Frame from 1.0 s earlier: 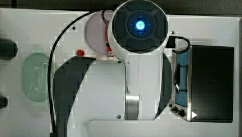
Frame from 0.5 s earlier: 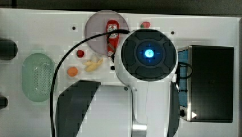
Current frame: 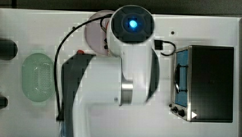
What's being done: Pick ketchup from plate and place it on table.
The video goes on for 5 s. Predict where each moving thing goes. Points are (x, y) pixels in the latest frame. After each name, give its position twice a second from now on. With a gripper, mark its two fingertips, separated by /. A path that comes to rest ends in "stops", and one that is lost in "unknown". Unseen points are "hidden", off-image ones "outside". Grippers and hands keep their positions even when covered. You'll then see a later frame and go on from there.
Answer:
red ketchup bottle: (112, 37) hidden hidden hidden hidden (111, 33) (112, 33) hidden hidden (131, 75) (129, 80)
gripper: (131, 65)/(114, 49) (123, 58)/(106, 50) (125, 53)/(108, 50) (125, 42)/(109, 40) (120, 41)/(105, 40) (117, 39)/(106, 39) (119, 40)/(109, 40) (129, 41)/(116, 38) (137, 57)/(124, 50) (134, 78)/(124, 71) (134, 91)/(122, 83)

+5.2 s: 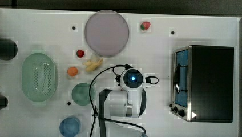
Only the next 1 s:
gripper: (134, 90)/(122, 81) (138, 77)/(124, 67) (147, 64)/(128, 47)

